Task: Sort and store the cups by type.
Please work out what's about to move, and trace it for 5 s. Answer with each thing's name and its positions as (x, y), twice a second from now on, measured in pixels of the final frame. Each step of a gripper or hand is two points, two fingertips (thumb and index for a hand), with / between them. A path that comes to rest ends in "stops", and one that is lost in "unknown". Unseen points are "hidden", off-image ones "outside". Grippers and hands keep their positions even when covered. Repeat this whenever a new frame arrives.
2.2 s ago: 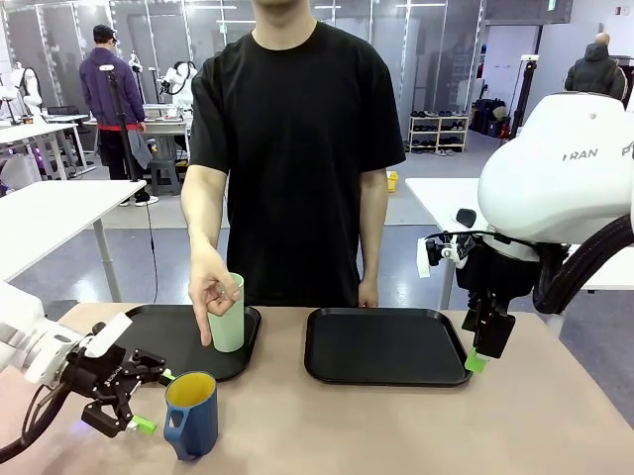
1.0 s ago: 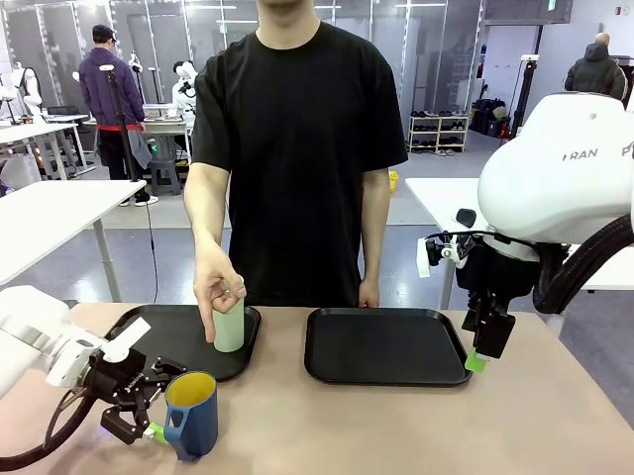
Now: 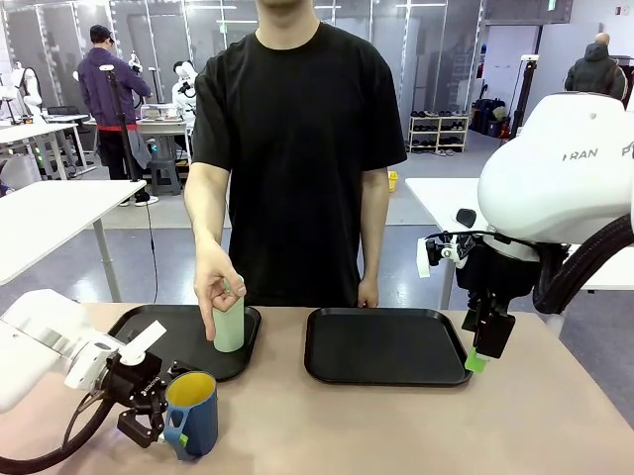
blue mug with yellow interior: (191, 416) (192, 416) (194, 412) (193, 390) (191, 368) (195, 371) (252, 362) (299, 346) (316, 335) (327, 326) (337, 318)
hand on the left: (243, 293)/(211, 339) (242, 294)/(211, 341) (216, 279)/(194, 307) (176, 254)/(167, 255) outside outside outside outside outside outside outside
robot's left gripper: (188, 442)/(217, 400) (198, 442)/(223, 406) (210, 437)/(223, 418) (208, 413)/(226, 382) (203, 391)/(220, 361) (204, 392)/(221, 362) (267, 382)/(278, 351) (332, 354)/(329, 330) (328, 360)/(326, 336) (352, 343)/(342, 323) (363, 321)/(349, 306)

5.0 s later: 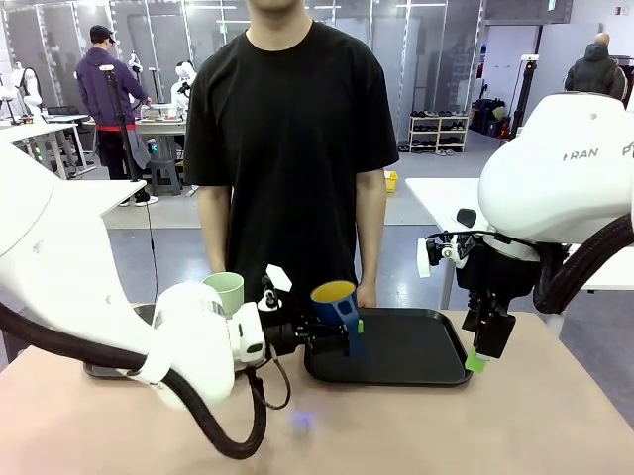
blue mug with yellow interior: (337, 318) (336, 316) (335, 315) (334, 316) (336, 323) (337, 330) (338, 335) (340, 336) (338, 336) stops
robot's left gripper: (363, 321)/(349, 306) (357, 317)/(342, 303) (358, 315)/(343, 302) (357, 319)/(342, 307) (359, 324)/(344, 311) (360, 337)/(344, 323) (355, 337)/(340, 323) (357, 340)/(337, 322) (355, 341)/(334, 321) (355, 339)/(334, 321) (352, 337)/(330, 319)

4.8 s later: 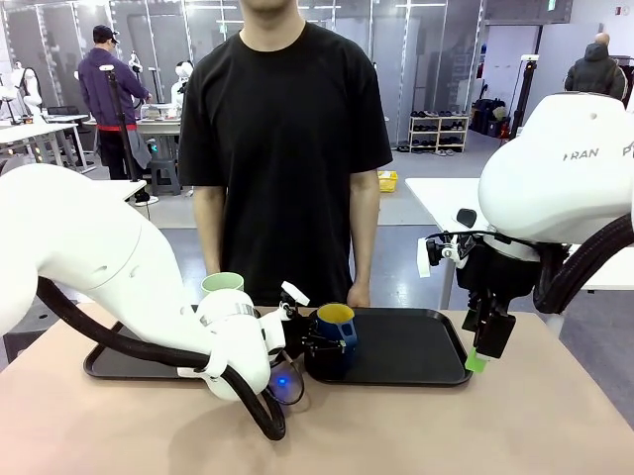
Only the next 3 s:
robot's left gripper: (353, 339)/(332, 321) (348, 333)/(327, 314) (348, 344)/(328, 324) (339, 345)/(319, 324) (330, 355)/(310, 333) (317, 372)/(297, 346) (293, 390)/(276, 357)

